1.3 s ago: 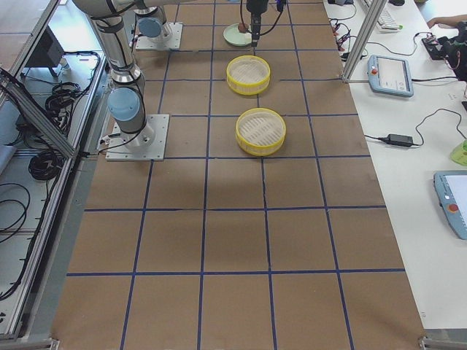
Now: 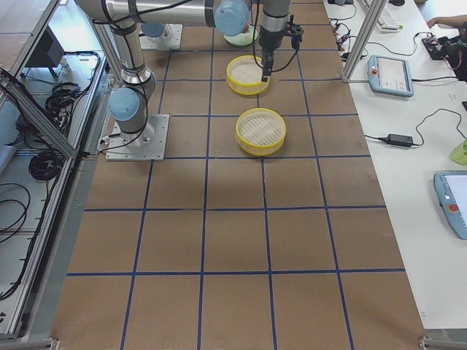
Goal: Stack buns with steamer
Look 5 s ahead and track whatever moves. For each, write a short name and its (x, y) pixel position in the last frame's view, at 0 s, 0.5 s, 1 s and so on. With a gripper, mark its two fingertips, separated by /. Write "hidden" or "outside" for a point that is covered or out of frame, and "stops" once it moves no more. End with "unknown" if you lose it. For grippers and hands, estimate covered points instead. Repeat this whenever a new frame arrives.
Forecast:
yellow steamer tray: (260, 131) (260, 131) (260, 131) (259, 132) (258, 133) (257, 130) (260, 115) (262, 100) (259, 86) (254, 72) (251, 65)
white bun: (248, 36) (248, 36) (249, 36) (252, 38) (255, 40) (257, 42) hidden hidden hidden hidden hidden
right gripper: (265, 82)/(265, 77) (262, 117)/(262, 112) (260, 142)/(260, 138) (260, 146)/(260, 143) (260, 151)/(260, 147) (261, 150)/(261, 148) (262, 135)/(262, 132) (264, 119)/(264, 116) (260, 103)/(260, 100) (254, 87)/(254, 84) (250, 78)/(250, 75)

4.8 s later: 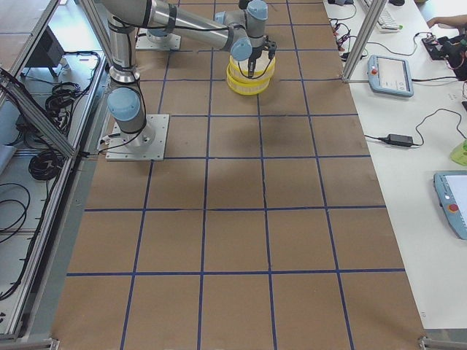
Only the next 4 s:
brown bun: hidden hidden hidden (261, 58) (260, 60) (259, 63) stops
right gripper: (251, 78)/(251, 75) (248, 79)/(248, 76) (248, 79)/(248, 76) (252, 77)/(252, 73) (251, 70)/(251, 66) (248, 59)/(248, 56) (244, 50)/(244, 47) stops
left gripper: (247, 29)/(247, 26) (250, 30)/(250, 26) (254, 36)/(254, 32) (260, 52)/(260, 49) outside outside outside outside outside

